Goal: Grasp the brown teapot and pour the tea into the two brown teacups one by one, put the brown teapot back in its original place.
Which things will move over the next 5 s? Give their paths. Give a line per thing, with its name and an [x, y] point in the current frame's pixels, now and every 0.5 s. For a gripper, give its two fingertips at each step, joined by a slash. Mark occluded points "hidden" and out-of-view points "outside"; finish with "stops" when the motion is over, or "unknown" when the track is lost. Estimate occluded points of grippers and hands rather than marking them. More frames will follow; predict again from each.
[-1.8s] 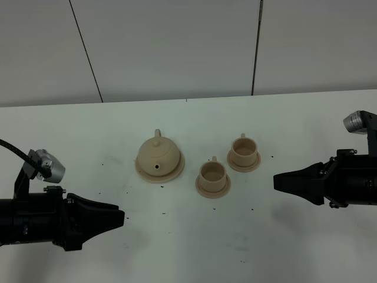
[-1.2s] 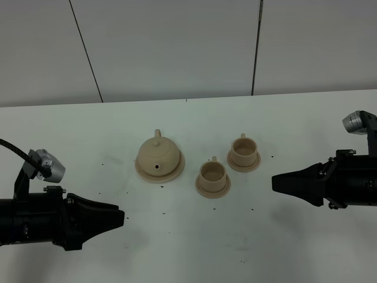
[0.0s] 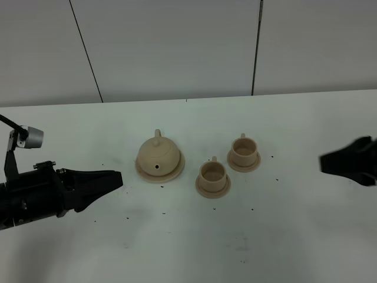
left gripper: [122, 179]/[116, 175] [122, 177]/[116, 174] [122, 177]/[116, 173] [122, 177]/[116, 173] [122, 177]/[116, 173] [122, 175]/[116, 171] [121, 171]/[116, 168] [118, 150]/[114, 148] [98, 125]/[96, 123] [70, 138]/[81, 117] [88, 136]/[100, 116]

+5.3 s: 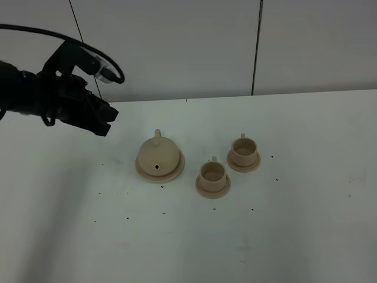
left gripper: [108, 131]/[117, 115] [134, 120]/[130, 107] [150, 119]/[141, 105] [161, 123]/[148, 114] [170, 128]/[153, 124] [173, 132]/[154, 128] [174, 134]/[155, 130] [176, 136]/[155, 132] [176, 137]/[155, 133] stops

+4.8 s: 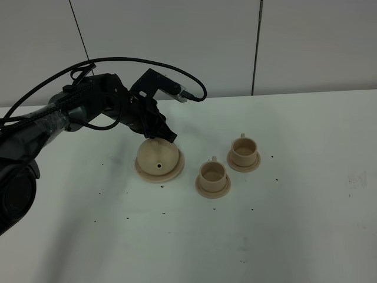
left gripper: [174, 139]/[153, 134] [170, 138]/[149, 134] [165, 137]/[143, 134] [160, 137]/[140, 134] [157, 137]/[137, 135] [156, 136]/[138, 134] [153, 131]/[136, 129] [153, 132]/[134, 130] [152, 137]/[133, 135] [150, 141]/[131, 140] [147, 144]/[128, 143]

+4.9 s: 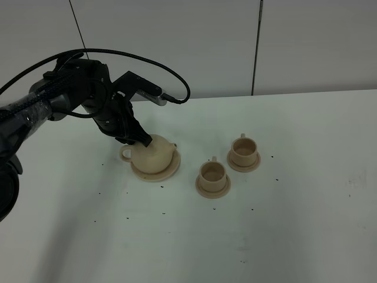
left gripper: [149, 143]/[130, 142] [139, 150]/[124, 147] [129, 157]/[117, 152] [110, 162]/[109, 155] [103, 162]/[106, 153] [107, 166]/[111, 157] [115, 166]/[120, 155] [120, 165]/[125, 154] [122, 165]/[127, 153] [124, 166]/[130, 153] [124, 171]/[130, 159]

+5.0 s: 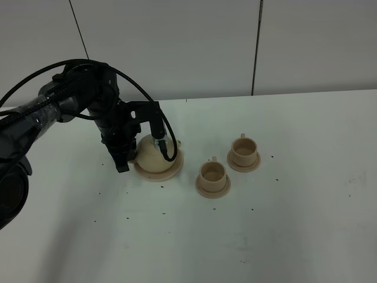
left gripper: [124, 171]/[130, 159] [123, 172]/[129, 160] [123, 171]/[130, 160] [124, 168]/[132, 156] [122, 168]/[130, 159] [119, 170]/[126, 162] [118, 171]/[125, 164] [118, 171]/[125, 165] [118, 171]/[125, 165] [117, 170]/[122, 164] [119, 167]/[123, 161]

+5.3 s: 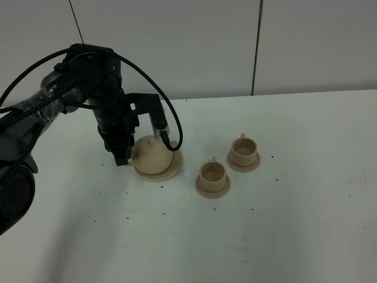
brown teapot: [152, 155] [152, 155] [153, 155] [154, 154] [154, 153] [155, 153] [155, 153] [156, 151] [157, 146] [167, 134] [178, 127]
left gripper: [123, 165]/[127, 159] [124, 166]/[128, 159] [125, 166]/[129, 160] [126, 165]/[130, 159] [127, 165]/[130, 159] [126, 165]/[130, 159] [127, 165]/[131, 158] [127, 163]/[131, 157] [128, 158]/[132, 152] [137, 150]/[142, 142] [148, 146]/[153, 137]

